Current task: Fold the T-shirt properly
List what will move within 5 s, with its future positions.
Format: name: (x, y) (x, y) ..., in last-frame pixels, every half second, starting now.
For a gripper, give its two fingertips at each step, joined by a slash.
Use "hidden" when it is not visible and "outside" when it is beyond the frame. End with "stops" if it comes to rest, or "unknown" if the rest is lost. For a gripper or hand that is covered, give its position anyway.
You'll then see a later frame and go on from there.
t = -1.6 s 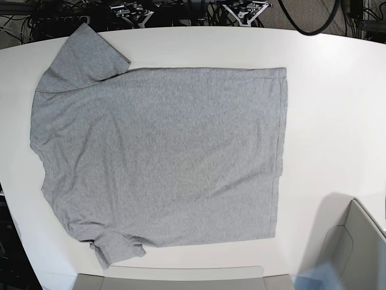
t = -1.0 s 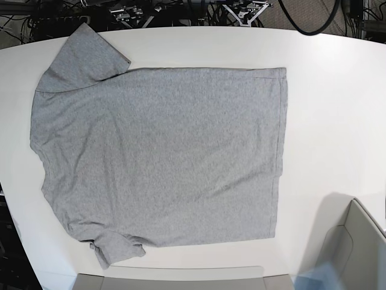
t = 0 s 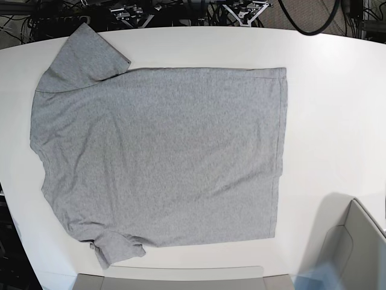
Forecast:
robot's left gripper: (234, 4)/(234, 4) (234, 4)/(234, 4) (234, 4)/(234, 4) (244, 3)/(243, 3) outside outside outside outside outside outside outside
robot's right gripper: (143, 16)/(142, 16) (143, 16)/(142, 16) (141, 13)/(141, 13) (133, 5)/(132, 5) outside outside outside outside (83, 8)/(79, 7) (62, 24)/(54, 22) (49, 40)/(43, 37)

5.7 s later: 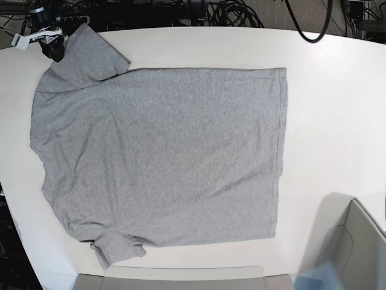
grey T-shirt: (155, 151) (156, 151) (156, 151) (156, 151) (156, 151) (156, 151) (157, 148) (171, 134) (180, 127) (180, 137) (180, 146)
robot's left gripper: outside outside (289, 9)/(277, 8) (291, 39)/(278, 41) (285, 58)/(276, 61) (271, 62)/(262, 64) (266, 66)/(266, 66) (297, 48)/(297, 49) (310, 52)/(309, 52) (321, 71)/(320, 71) (314, 75)/(314, 76)
robot's right gripper: (58, 60)/(52, 56) (92, 54)/(86, 51) (93, 55)/(86, 53) (91, 56)/(84, 54) (86, 57)/(79, 55) (86, 57)/(79, 55) (80, 58)/(79, 58) (74, 50)/(74, 50) (87, 53)/(87, 53) (89, 83)/(88, 82) (75, 114)/(75, 114)

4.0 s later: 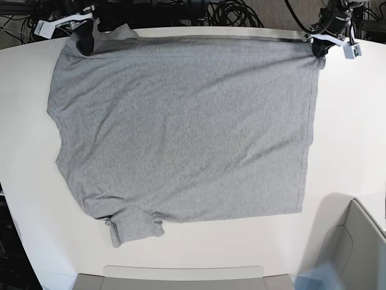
grey T-shirt: (180, 127) (180, 137) (180, 146) (180, 155) (180, 157) stops
robot's left gripper: (310, 52)/(309, 52) (321, 71)/(320, 71) (314, 75)/(314, 76) (303, 104)/(302, 104) (309, 121)/(308, 121) (300, 129)/(300, 129) (304, 136)/(297, 141) (306, 107)/(297, 111) (304, 97)/(293, 100) (292, 100)/(284, 101) (296, 104)/(294, 104)
robot's right gripper: (87, 53)/(87, 53) (89, 83)/(88, 82) (75, 114)/(75, 114) (73, 141)/(73, 141) (73, 150)/(72, 150) (78, 164)/(77, 164) (80, 169)/(67, 168) (74, 136)/(62, 135) (80, 129)/(67, 127) (81, 125)/(69, 124) (76, 116)/(68, 115)

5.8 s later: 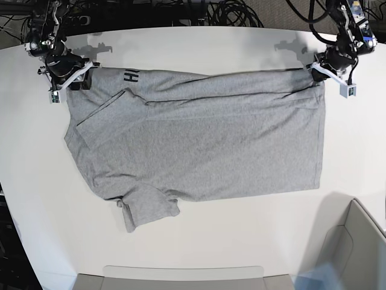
grey T-shirt: (191, 135) (200, 118) (205, 108) stops
robot's left gripper: (313, 66)/(312, 66) (324, 48)/(323, 48) (328, 44)/(324, 44) (341, 59)/(328, 58) (325, 90)/(321, 90) (323, 90)/(320, 90) (323, 90)/(320, 90) (321, 88)/(318, 88) (315, 86)/(312, 87) (316, 93)/(313, 93) (316, 93)/(313, 93)
robot's right gripper: (85, 85)/(76, 84) (94, 62)/(85, 62) (96, 64)/(87, 65) (92, 101)/(82, 101) (94, 159)/(85, 159) (98, 136)/(89, 136) (100, 125)/(90, 126) (100, 199)/(85, 201) (120, 194)/(107, 195) (139, 196)/(125, 198) (128, 185)/(114, 185)

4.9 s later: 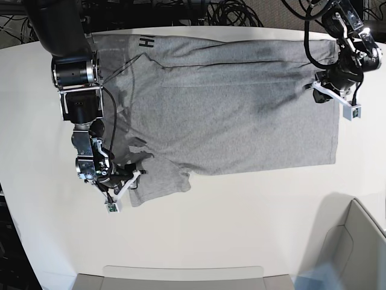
robot's left gripper: (316, 93)/(313, 93) (316, 93)/(313, 93) (314, 141)/(301, 140) (324, 163)/(313, 163) (323, 155)/(312, 155) (331, 154)/(321, 156) (333, 154)/(323, 155) (340, 154)/(331, 156) (331, 148)/(321, 149) (318, 151)/(317, 151) (317, 155)/(316, 154)
robot's right gripper: (130, 185)/(117, 186) (141, 186)/(128, 188) (147, 185)/(134, 187) (146, 185)/(133, 188) (145, 185)/(132, 188) (144, 185)/(131, 188) (141, 185)/(128, 187) (141, 185)/(128, 187) (142, 185)/(129, 187) (138, 188)/(137, 188) (144, 206)/(143, 206)

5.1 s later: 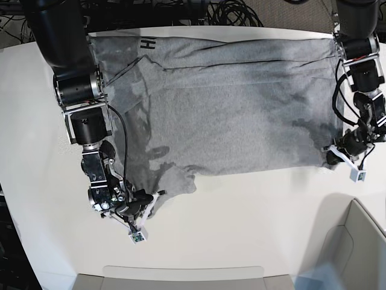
grey T-shirt: (206, 109) (207, 108) (207, 102) (206, 94) (205, 89) (204, 84) (204, 82) stops
robot's left gripper: (324, 158)/(323, 158) (323, 142)/(322, 142) (335, 131)/(334, 131) (332, 122)/(331, 121) (328, 113)/(327, 112) (324, 91)/(323, 91) (333, 85)/(332, 85) (330, 78)/(329, 78) (328, 72)/(327, 71) (329, 63)/(315, 56) (341, 67)/(327, 61)
robot's right gripper: (145, 212)/(144, 212) (144, 199)/(143, 199) (132, 182)/(132, 182) (114, 169)/(114, 169) (105, 168)/(104, 169) (101, 147)/(100, 147) (103, 128)/(103, 128) (107, 103)/(106, 103) (103, 86)/(102, 86) stops

